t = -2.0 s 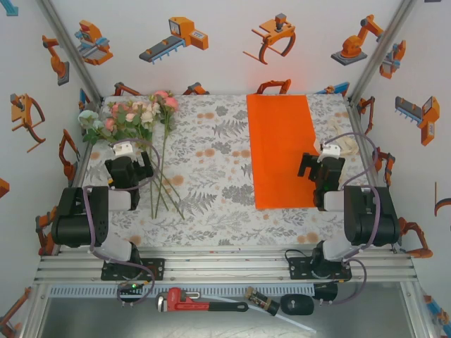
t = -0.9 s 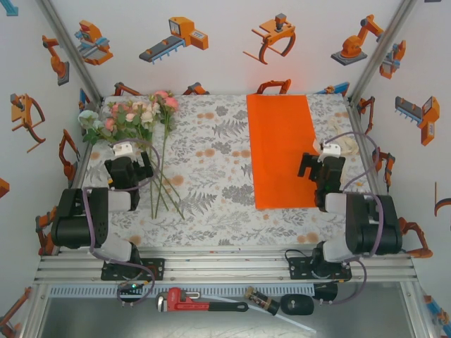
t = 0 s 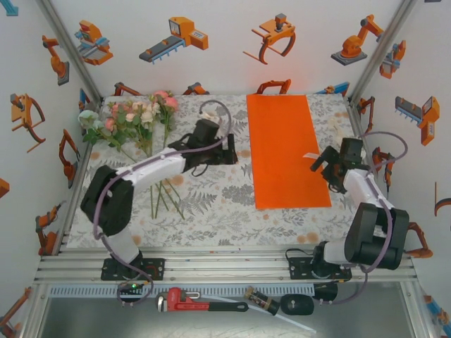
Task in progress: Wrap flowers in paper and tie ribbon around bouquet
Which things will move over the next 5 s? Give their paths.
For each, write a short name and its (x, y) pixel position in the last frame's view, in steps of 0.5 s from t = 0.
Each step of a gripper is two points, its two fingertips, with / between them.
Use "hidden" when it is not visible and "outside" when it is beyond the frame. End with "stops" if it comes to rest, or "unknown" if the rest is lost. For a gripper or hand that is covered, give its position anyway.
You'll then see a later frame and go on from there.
orange wrapping paper: (285, 153) (283, 152) (280, 152) (280, 152) (281, 152) (281, 152) (282, 152) (282, 152) (282, 152) (278, 150) (271, 149)
robot's left gripper: (215, 147)/(234, 147) (245, 163)/(262, 164) (243, 163)/(259, 164) (246, 166)/(258, 166) (247, 167)/(259, 167) (248, 167)/(260, 167) (248, 167)/(260, 167) (248, 167)/(260, 167) (248, 167)/(260, 167) (249, 167)/(261, 167) (236, 161)/(253, 164)
robot's right gripper: (321, 163)/(340, 179) (325, 169)/(340, 186) (316, 172)/(326, 186) (316, 173)/(326, 188) (315, 173)/(325, 186) (314, 173)/(324, 187) (322, 183)/(336, 200) (318, 180)/(329, 195) (315, 178)/(324, 193) (297, 169)/(307, 182) (295, 167)/(304, 180)

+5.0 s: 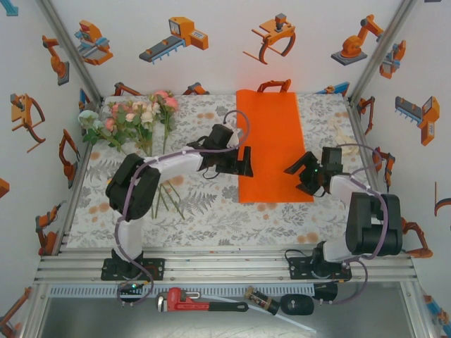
orange wrapping paper: (271, 149) (271, 149) (271, 148) (272, 147) (273, 147) (275, 148) (274, 147) (274, 146) (277, 146) (283, 146) (283, 149)
robot's left gripper: (237, 162)/(253, 164) (253, 178)/(260, 198) (254, 178)/(258, 196) (257, 182)/(260, 193) (258, 185)/(260, 189) (259, 184)/(259, 185) (259, 181)/(259, 181) (258, 181)/(258, 181) (252, 176)/(261, 190) (267, 169)/(276, 181) (248, 164)/(258, 173)
robot's right gripper: (295, 167)/(304, 180) (295, 166)/(304, 179) (294, 165)/(303, 178) (294, 165)/(303, 178) (297, 170)/(307, 185) (272, 181)/(281, 196) (272, 181)/(276, 195) (276, 182)/(277, 188) (284, 177)/(284, 177) (281, 171)/(281, 171) (283, 166)/(283, 166)

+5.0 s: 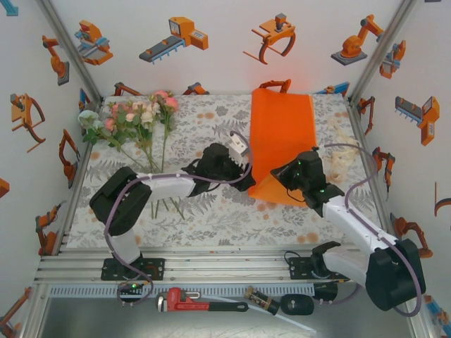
orange wrapping paper: (283, 149) (281, 149) (280, 150) (273, 151) (260, 154) (252, 156) (252, 160) (251, 163) stops
pale blue flower: (113, 144) (113, 144) (113, 144) (113, 144) (113, 144) (113, 144) (113, 144) (113, 144) (113, 144) (116, 142) (140, 133)
robot's left gripper: (248, 164)/(258, 173) (269, 167)/(277, 174) (252, 163)/(252, 163) (236, 160)/(236, 160) (188, 154)/(188, 154) (176, 156)/(188, 153) (182, 143)/(195, 141) (138, 148)/(148, 143) (124, 158)/(132, 152) (129, 155)/(134, 150) (122, 140)/(122, 140)
robot's right gripper: (283, 166)/(283, 166) (282, 164)/(282, 164) (316, 155)/(318, 160) (290, 181)/(290, 181) (272, 201)/(272, 201) (291, 170)/(293, 171) (284, 181)/(286, 183) (283, 184)/(286, 187) (280, 169)/(288, 176) (282, 169)/(290, 176) (284, 165)/(292, 172)

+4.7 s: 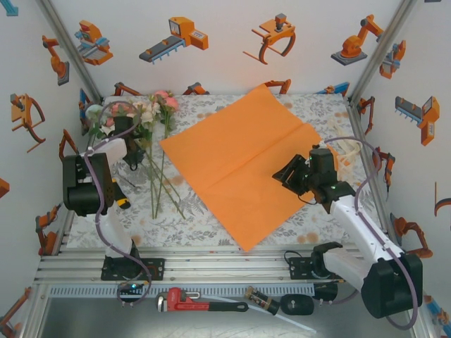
orange wrapping paper: (251, 164) (250, 166) (250, 168) (250, 170) (250, 177) stops
pale blue flower: (118, 140) (155, 129) (193, 118) (226, 110) (227, 125) stops
pink flower: (132, 140) (133, 140) (133, 140) (134, 139) (134, 139) (134, 139) (134, 139) (133, 140) (154, 125) (189, 99) (220, 96)
robot's left gripper: (131, 154)/(132, 153) (147, 107)/(147, 107) (234, 104)/(234, 104) (234, 124)/(234, 124) (222, 123)/(229, 120) (135, 125)/(142, 121) (134, 145)/(140, 141) (137, 147)/(141, 145) (135, 143)/(136, 142) (145, 118)/(146, 117) (247, 109)/(248, 109)
robot's right gripper: (282, 168)/(290, 175) (287, 161)/(295, 169) (291, 160)/(301, 168) (292, 164)/(302, 171) (292, 164)/(302, 172) (288, 166)/(298, 174) (288, 166)/(298, 173) (288, 166)/(298, 174) (288, 166)/(298, 174) (288, 166)/(298, 174) (292, 165)/(302, 173)

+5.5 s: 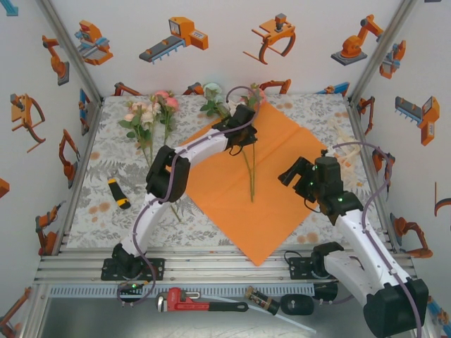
peach flower: (144, 144) (144, 144) (144, 144) (144, 144) (142, 145) (140, 147) (139, 147) (157, 130) (195, 93) (219, 97) (243, 114)
robot's left gripper: (252, 131)/(253, 130) (252, 135)/(256, 134) (200, 115)/(208, 114) (143, 146)/(149, 143) (138, 152)/(145, 149) (137, 152)/(142, 149) (133, 155)/(138, 152) (137, 155)/(139, 154) (168, 111)/(170, 110) (252, 122)/(253, 122) (245, 128)/(246, 128)

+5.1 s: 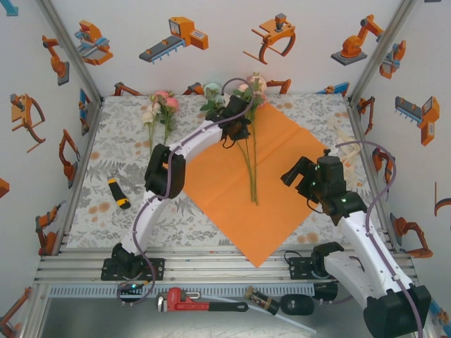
white flower: (151, 140) (151, 140) (151, 140) (151, 140) (151, 140) (149, 143) (172, 103) (254, 109) (269, 117) (271, 126) (271, 132)
robot's left gripper: (244, 127)/(246, 126) (234, 123)/(242, 121) (145, 122)/(153, 119) (145, 131)/(154, 129) (146, 127)/(154, 126) (147, 129)/(147, 129) (143, 92)/(143, 92) (260, 91)/(260, 91) (272, 98)/(272, 98) (266, 103)/(274, 104) (211, 89)/(225, 89)

